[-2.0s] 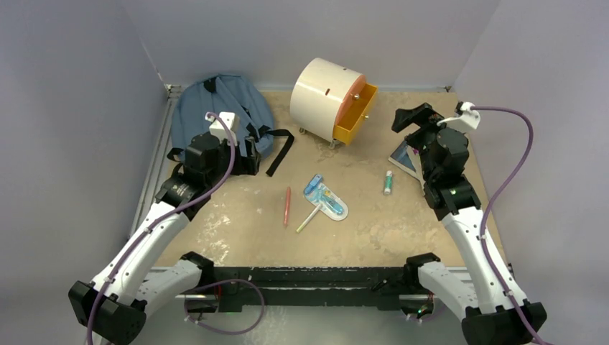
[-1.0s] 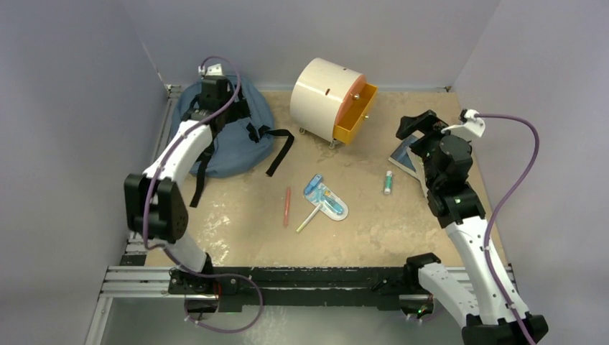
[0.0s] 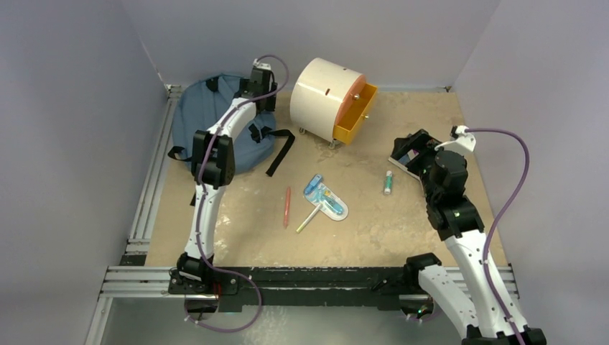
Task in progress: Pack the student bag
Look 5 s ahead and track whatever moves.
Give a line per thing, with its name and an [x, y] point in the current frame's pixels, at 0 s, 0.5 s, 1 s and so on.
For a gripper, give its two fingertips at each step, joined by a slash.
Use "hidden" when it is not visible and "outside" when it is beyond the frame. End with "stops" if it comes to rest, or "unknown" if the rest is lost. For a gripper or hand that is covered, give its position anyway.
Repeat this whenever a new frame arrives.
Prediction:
blue backpack: [224, 125] [220, 129] [223, 139] [228, 151] [233, 163] [235, 164] [233, 156] [246, 96] [256, 100] [257, 129] [255, 136]
robot's left gripper: [247, 104]/[267, 106] [254, 112]/[255, 112] [247, 114]/[248, 114] [242, 126]/[244, 127] [247, 142]/[248, 142] [248, 145]/[249, 146] [231, 136]/[243, 139] [185, 126]/[208, 124] [195, 132]/[218, 127] [199, 125]/[226, 117] [196, 133]/[216, 118]
robot's right gripper: [398, 139]/[422, 152] [396, 140]/[420, 153] [389, 136]/[413, 146] [361, 131]/[379, 138] [302, 127]/[313, 140] [282, 120]/[289, 137] [263, 111]/[263, 111] [245, 59]/[245, 59] [246, 86]/[246, 86] [241, 135]/[241, 135] [242, 142]/[242, 142]

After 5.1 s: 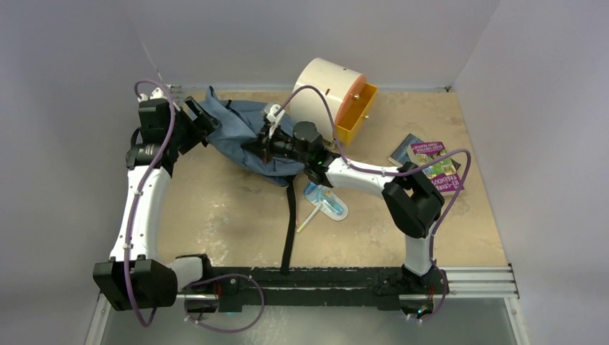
blue backpack: [255, 136] [254, 136] [248, 141] [237, 155] stops
robot's left gripper: [200, 137]/[219, 121] [216, 115]/[217, 114] [194, 149]/[205, 138] [167, 150]/[187, 135] [194, 139]/[207, 130] [214, 138]/[222, 132] [217, 141]/[225, 136] [221, 139]/[223, 137] [216, 140]/[217, 139] [211, 137]/[212, 136] [210, 140]/[211, 140]
robot's right gripper: [242, 143]/[242, 143] [240, 146]/[245, 138] [263, 154]/[277, 143] [277, 162]/[293, 160] [275, 162]/[290, 161] [277, 162]/[290, 161] [280, 165]/[292, 164] [281, 166]/[293, 165] [281, 166]/[293, 165] [263, 147]/[276, 145] [231, 141]/[245, 138]

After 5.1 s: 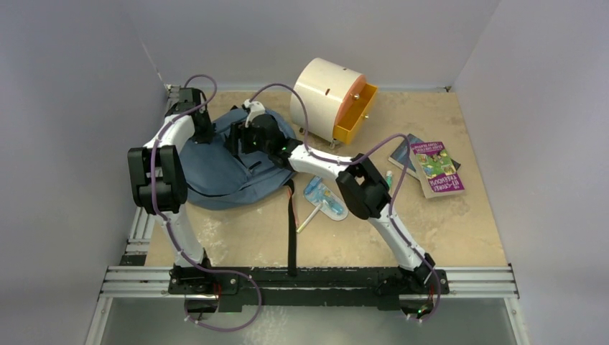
blue backpack: [237, 158] [238, 157] [239, 158] [243, 156] [249, 153] [254, 151] [258, 153] [261, 154] stops
robot's left gripper: [210, 141]/[212, 141] [212, 141]/[213, 141] [214, 141]/[215, 141] [206, 147]/[207, 146] [202, 141]/[203, 141] [203, 157]/[204, 156] [205, 168]/[206, 167] [215, 168]/[216, 168] [209, 170]/[216, 165] [195, 161]/[206, 154] [194, 161]/[204, 154]
robot's right gripper: [224, 145]/[239, 141] [219, 153]/[234, 145] [231, 144]/[238, 140] [242, 138]/[242, 138] [252, 133]/[252, 133] [257, 131]/[257, 131] [261, 132]/[261, 132] [257, 121]/[264, 119] [242, 140]/[251, 137] [228, 158]/[237, 155] [212, 169]/[221, 167]

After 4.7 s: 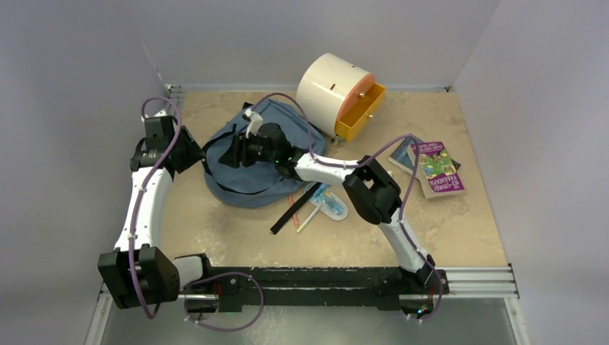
robot's right gripper: [220, 161]/[229, 158] [211, 172]/[220, 170] [206, 170]/[214, 169] [206, 170]/[212, 170] [202, 167]/[206, 167] [203, 170]/[208, 170] [203, 171]/[208, 171] [206, 172]/[206, 172] [209, 173]/[209, 173] [211, 169]/[211, 169] [215, 174]/[215, 174]

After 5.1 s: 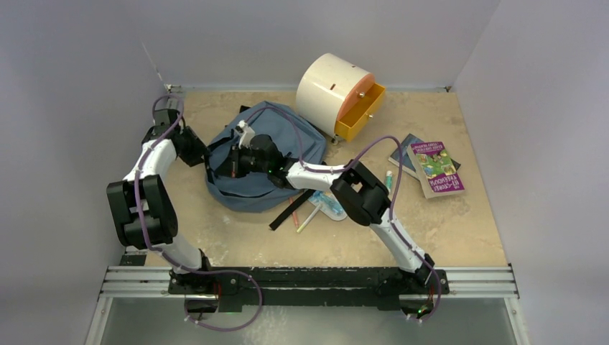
robot's left gripper: [205, 159]/[211, 153] [208, 156]/[209, 155] [209, 156]/[210, 155] [209, 153]/[210, 152] [217, 150]/[218, 149] [205, 157]/[216, 147] [208, 176]/[220, 165] [219, 176]/[225, 171] [219, 169]/[221, 168] [224, 163]/[226, 162] [226, 159]/[227, 158]
robot's right gripper: [215, 173]/[215, 173] [220, 176]/[220, 176] [232, 182]/[232, 182] [250, 187]/[250, 187] [245, 185]/[249, 183] [236, 182]/[242, 178] [236, 184]/[245, 179] [236, 184]/[243, 180] [240, 191]/[244, 188] [232, 202]/[238, 197] [240, 178]/[249, 172]

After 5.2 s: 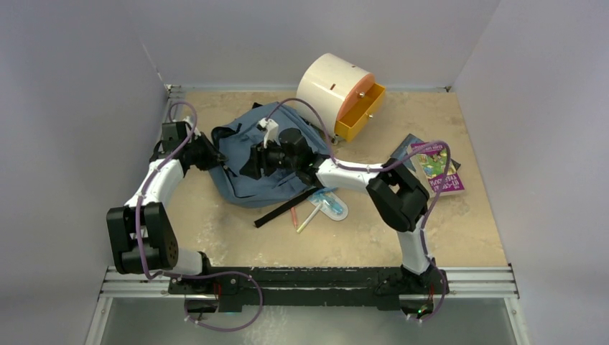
robot's left gripper: [227, 159]/[228, 158] [228, 158]/[229, 157] [230, 158]/[231, 157] [231, 159]/[232, 158] [230, 159]/[231, 158] [219, 150]/[220, 149] [213, 154]/[216, 151] [209, 162]/[221, 149] [214, 179]/[225, 164] [203, 164]/[214, 149] [208, 181]/[218, 165]
robot's right gripper: [240, 173]/[248, 166] [232, 178]/[239, 168] [227, 178]/[232, 167] [230, 174]/[231, 172] [236, 172]/[236, 172] [244, 182]/[244, 182] [258, 188]/[258, 188] [246, 178]/[246, 178] [236, 175]/[236, 175] [234, 173]/[234, 173] [230, 170]/[230, 170]

